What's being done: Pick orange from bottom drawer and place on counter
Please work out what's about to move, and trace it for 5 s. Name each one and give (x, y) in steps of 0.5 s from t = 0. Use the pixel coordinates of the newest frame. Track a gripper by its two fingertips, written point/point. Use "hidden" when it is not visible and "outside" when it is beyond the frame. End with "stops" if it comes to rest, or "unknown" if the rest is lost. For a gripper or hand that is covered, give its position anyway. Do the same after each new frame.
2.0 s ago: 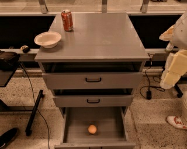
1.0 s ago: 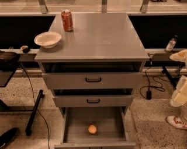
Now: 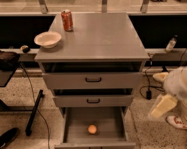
white two-finger gripper: (153, 76)/(150, 118) (142, 91)/(139, 130) (137, 93)/(136, 132) (124, 103)/(121, 138) (117, 109)/(114, 141) (115, 112)/(111, 142) (111, 116)/(104, 141) (109, 121)/(101, 143) (107, 123)/(101, 144) (108, 122)/(98, 141) (106, 120)/(94, 138)

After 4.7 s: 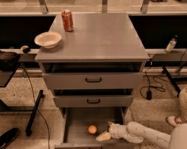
orange: (92, 129) (92, 129) (92, 129) (92, 129) (92, 129) (92, 129) (92, 129) (91, 129) (92, 130) (94, 129) (99, 125)
white two-finger gripper: (108, 122)/(97, 139) (105, 119)/(93, 138) (102, 118)/(91, 138) (101, 118)/(91, 138) (98, 119)/(90, 137) (94, 122)/(89, 134) (92, 124)/(88, 133) (91, 124)/(88, 132) (91, 124)/(89, 133) (93, 123)/(91, 133) (99, 119)/(96, 129)

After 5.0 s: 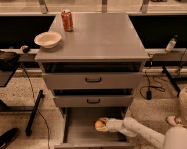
orange: (99, 125) (102, 123) (103, 119) (103, 116) (101, 111) (100, 107) (103, 100) (108, 88) (112, 70) (116, 58) (117, 55)
white two-finger gripper: (99, 119)/(96, 129) (101, 117)/(98, 127) (102, 113)/(99, 125) (101, 109)/(99, 122) (99, 103)/(97, 118) (97, 99)/(96, 115) (100, 93)/(98, 108) (105, 80)/(102, 95) (110, 62)/(107, 77) (114, 49)/(110, 64) (115, 47)/(111, 61)

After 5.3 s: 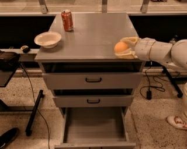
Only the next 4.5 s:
orange: (122, 49) (120, 46) (118, 38) (116, 37) (114, 41) (114, 40) (115, 40) (115, 40) (118, 41) (122, 41)
white two-finger gripper: (120, 40)/(115, 54) (119, 38)/(114, 52) (118, 30)/(111, 43) (117, 30)/(109, 41) (115, 35)/(107, 43) (116, 34)/(108, 43) (117, 33)/(108, 42) (121, 31)/(107, 44) (125, 29)/(106, 47) (127, 28)/(105, 49)

